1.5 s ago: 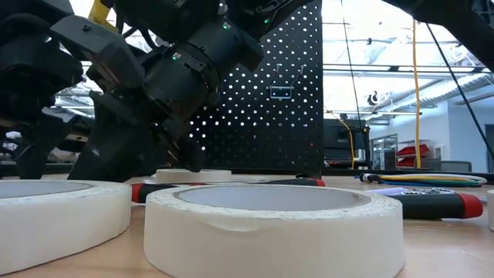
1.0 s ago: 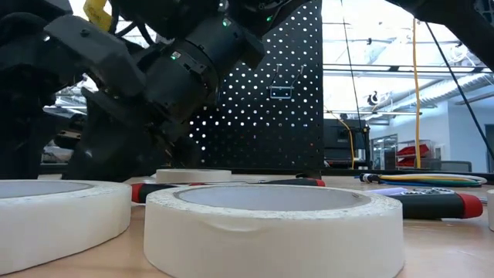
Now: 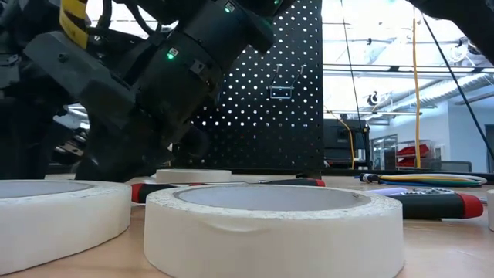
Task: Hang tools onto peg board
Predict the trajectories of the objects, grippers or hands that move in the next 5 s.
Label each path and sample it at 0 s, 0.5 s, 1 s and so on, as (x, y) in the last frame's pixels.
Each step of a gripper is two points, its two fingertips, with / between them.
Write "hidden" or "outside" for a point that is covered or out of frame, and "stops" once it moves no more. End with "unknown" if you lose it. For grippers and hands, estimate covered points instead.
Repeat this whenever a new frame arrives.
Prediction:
black pen: hidden hidden (99, 158) (99, 156) (99, 152) (103, 149) (116, 109) hidden hidden hidden hidden
robot's left gripper: (21, 183)/(17, 182) (34, 170)/outside (84, 167)/(53, 157) (77, 172)/(45, 162) (59, 173)/(49, 170) (64, 173)/(60, 171) (104, 90)/(101, 87) outside outside outside outside
robot's right gripper: (99, 217)/(108, 216) (110, 196)/(113, 196) (116, 147)/(118, 148) (118, 145)/(120, 145) (120, 140)/(122, 140) (136, 116)/(149, 123) (245, 3)/(250, 14) (283, 12)/(287, 20) outside outside outside

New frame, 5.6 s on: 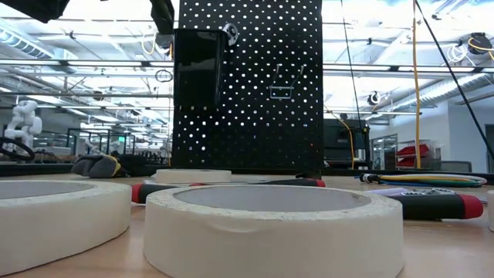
black pen: hidden hidden hidden (205, 4) (209, 31) hidden hidden hidden hidden hidden hidden
robot's left gripper: outside outside outside (166, 15)/outside (161, 28)/(155, 11) (161, 28)/(155, 11) (161, 30)/(154, 13) (160, 33)/(151, 15) (151, 34)/(135, 11) (154, 12)/outside (135, 48)/(124, 27)
robot's right gripper: outside outside outside outside (206, 3)/(208, 4) (203, 7)/(215, 14) outside outside outside (370, 10)/(363, 37) (340, 7)/(328, 31)

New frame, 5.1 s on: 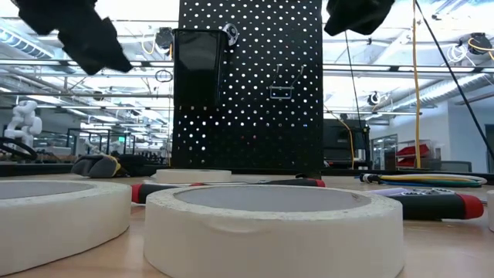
robot's left gripper: (129, 61)/(118, 43) (129, 70)/(116, 54) (168, 96)/(155, 84) (184, 97)/(175, 83) (198, 88)/(193, 73) (198, 88)/(195, 73) (198, 88)/(194, 73) (197, 89)/(193, 74) (197, 89)/(193, 74) (196, 88)/(193, 72) (191, 86)/(186, 68)
robot's right gripper: (342, 8)/(330, 32) (394, 83)/(371, 103) outside/(464, 135) (471, 115)/(455, 119) (421, 103)/(409, 118) (410, 118)/(389, 120) (373, 123)/(359, 124) (374, 138)/(358, 138) (377, 161)/(361, 158) (377, 187)/(358, 181) (367, 221)/(362, 217)

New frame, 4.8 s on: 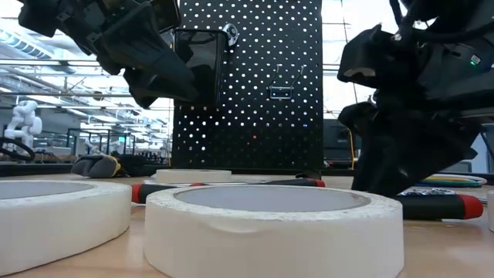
tool with black and red handle: (251, 184) (250, 184) (249, 184) (249, 184) (249, 184) (246, 184) (230, 182) (226, 182) stops
silver wrench: (432, 192) (441, 193) (450, 194) stops
robot's left gripper: (194, 87)/(191, 71) (192, 85)/(187, 68) (202, 69)/(198, 50) (208, 56)/(204, 34) (207, 55)/(202, 33) (206, 55)/(202, 33) (203, 61)/(199, 40) (206, 104)/(203, 83) (270, 156)/(270, 142) (268, 174)/(271, 173) (264, 201)/(266, 204)
robot's right gripper: (369, 216)/(357, 210) (355, 217)/(354, 216) (318, 176)/(318, 176) (358, 167)/(358, 167) (403, 178)/(376, 171) (375, 179)/(356, 174) (387, 209)/(385, 208) (372, 189)/(372, 189) (362, 188)/(362, 188) (360, 187)/(360, 187) (352, 185)/(352, 185)

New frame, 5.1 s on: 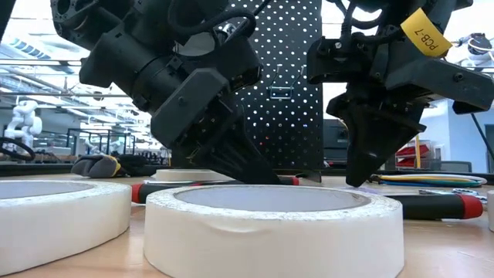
light purple pen: (321, 190) (321, 190) (321, 190) (321, 190) (321, 190) (323, 190) (324, 190) (326, 191) (329, 191) stops
robot's left gripper: (265, 194)/(267, 198) (263, 177)/(264, 184) (272, 158)/(273, 164) (264, 174)/(264, 179) (256, 198)/(257, 202) (241, 212)/(242, 214) (250, 207)/(250, 207) (260, 199)/(261, 199) (264, 202)/(264, 202) (266, 197)/(266, 197) (284, 182)/(284, 181)
robot's right gripper: (352, 185)/(352, 185) (342, 178)/(342, 178) (346, 177)/(343, 176) (343, 175)/(338, 174) (341, 174)/(336, 173) (343, 139)/(343, 143) (364, 92)/(361, 98) (393, 161)/(386, 162) (396, 178)/(383, 174) (401, 209)/(385, 202) (405, 221)/(397, 217)

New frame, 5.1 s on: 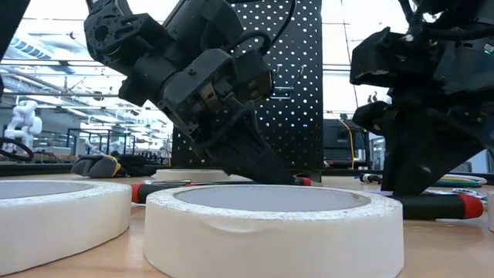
light purple pen: (330, 192) (325, 191) (324, 191) (324, 191) (320, 173) (305, 104) hidden hidden hidden hidden hidden
robot's left gripper: (290, 177)/(290, 174) (270, 197)/(265, 198) (251, 212)/(246, 216) (241, 219)/(240, 220) (254, 204)/(253, 204) (279, 70)/(279, 69) outside outside outside outside outside
robot's right gripper: (406, 226)/(400, 223) (380, 221)/(377, 219) (366, 204)/(365, 205) (363, 195)/(363, 196) (345, 96)/(342, 105) (324, 22)/(324, 35) outside outside outside outside outside

